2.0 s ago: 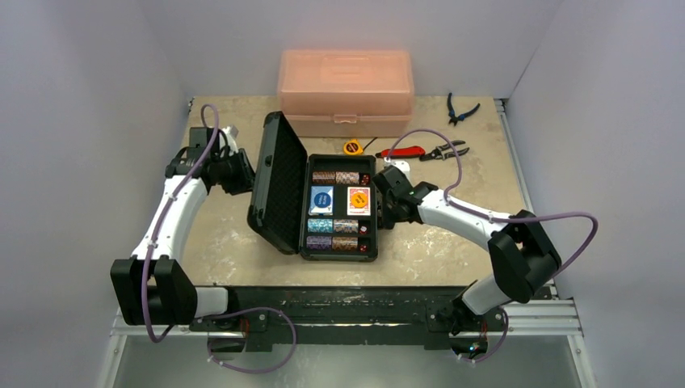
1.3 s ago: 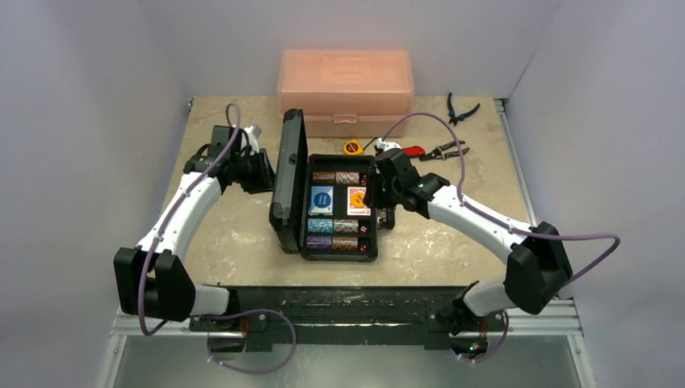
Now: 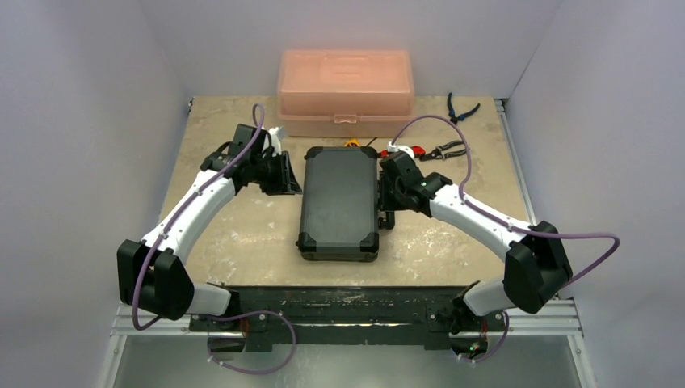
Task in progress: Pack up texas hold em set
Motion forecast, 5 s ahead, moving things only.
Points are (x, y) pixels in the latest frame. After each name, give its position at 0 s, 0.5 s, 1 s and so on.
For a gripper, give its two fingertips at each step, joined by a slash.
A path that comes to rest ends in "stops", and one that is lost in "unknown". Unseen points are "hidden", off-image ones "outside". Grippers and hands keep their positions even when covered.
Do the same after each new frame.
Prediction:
black poker set case: (340, 204) (340, 204) (340, 204) (334, 205) (312, 208) (306, 209) (300, 211) stops
robot's left gripper: (297, 193)/(302, 192) (296, 192)/(308, 190) (289, 195)/(310, 193) (283, 202)/(304, 202) (274, 202)/(296, 203) (279, 196)/(298, 198) (299, 198)/(312, 200) (314, 204)/(320, 205) (314, 217)/(318, 218) (318, 221)/(321, 222) (321, 220)/(323, 220)
robot's right gripper: (381, 203)/(389, 203) (388, 201)/(396, 201) (370, 193)/(385, 193) (362, 203)/(374, 203) (329, 209)/(339, 209) (319, 211)/(342, 208) (367, 207)/(394, 206) (372, 217)/(392, 216) (370, 220)/(387, 219) (365, 222)/(379, 220) (362, 223)/(370, 222)

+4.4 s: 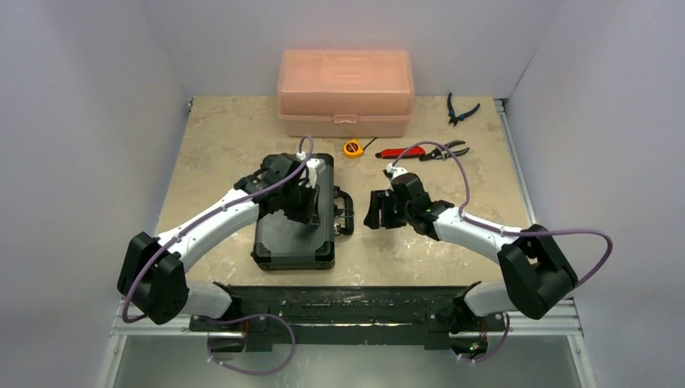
robot's right gripper: (365, 221)/(380, 220) (362, 222)/(372, 221) (361, 224)/(365, 223) (357, 225)/(359, 225) (354, 222)/(355, 222) (352, 213)/(352, 213) (351, 212)/(351, 212) (338, 210)/(338, 210) (338, 214)/(338, 214) (339, 214)/(339, 214) (341, 208)/(341, 208)

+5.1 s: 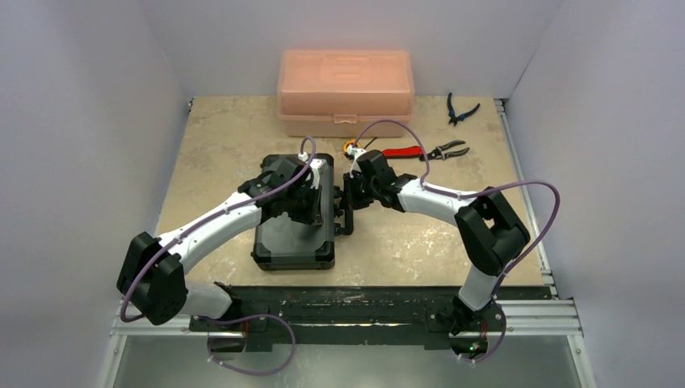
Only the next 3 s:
robot's left gripper: (321, 222)/(322, 223) (321, 222)/(322, 222) (321, 222)/(323, 223) (309, 217)/(316, 219) (284, 200)/(299, 205) (234, 190)/(265, 197) (215, 202)/(249, 206)
robot's right gripper: (340, 206)/(340, 206) (341, 211)/(341, 211) (343, 211)/(343, 211) (343, 193)/(350, 191) (351, 171)/(377, 165) (383, 160)/(413, 156) (394, 163)/(425, 162)

